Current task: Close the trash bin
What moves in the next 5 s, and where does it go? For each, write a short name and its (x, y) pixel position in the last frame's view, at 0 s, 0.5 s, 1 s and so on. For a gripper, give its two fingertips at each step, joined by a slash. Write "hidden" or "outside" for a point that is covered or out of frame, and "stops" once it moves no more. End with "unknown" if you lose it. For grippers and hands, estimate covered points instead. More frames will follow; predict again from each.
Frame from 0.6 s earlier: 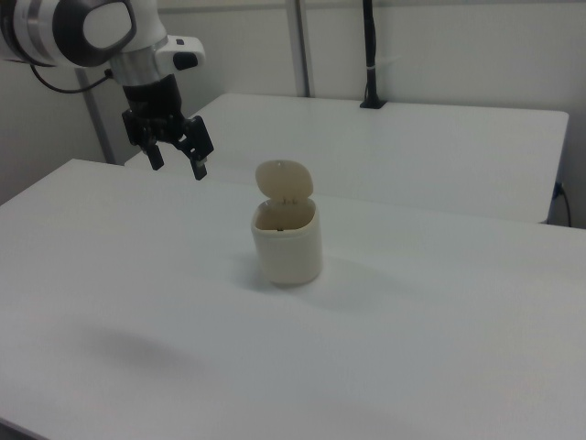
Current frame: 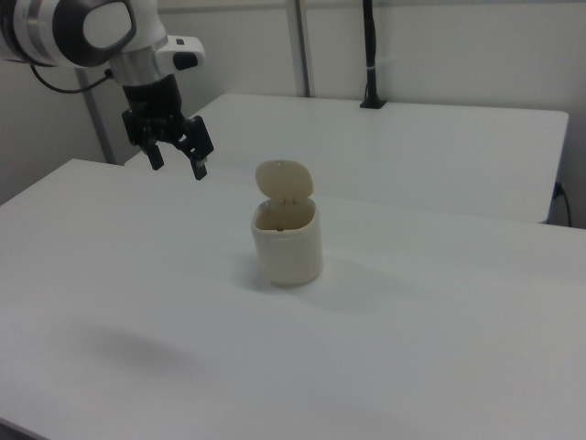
cream trash bin lid: (284, 181) (284, 181) (284, 181) (284, 181) (284, 181) (284, 181) (284, 183) (283, 186) (283, 190) (284, 199) (285, 208)
gripper: (202, 176)/(162, 168) (203, 178)/(164, 169) (220, 165)/(194, 153) (246, 137)/(246, 136) (282, 136)/(282, 135) (285, 144)/(285, 144) (285, 150)/(285, 150) (282, 166)/(282, 166) (278, 174)/(278, 174) (279, 196)/(279, 196) (282, 214)/(282, 213)

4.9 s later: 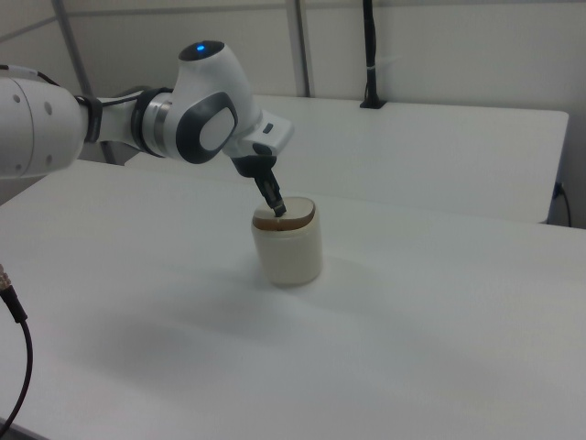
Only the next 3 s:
gripper: (282, 211)/(282, 211) (282, 224)/(282, 224) (283, 225)/(283, 225) (259, 191)/(258, 191) (192, 170)/(182, 151) (179, 168)/(155, 149) (203, 169)/(166, 158)

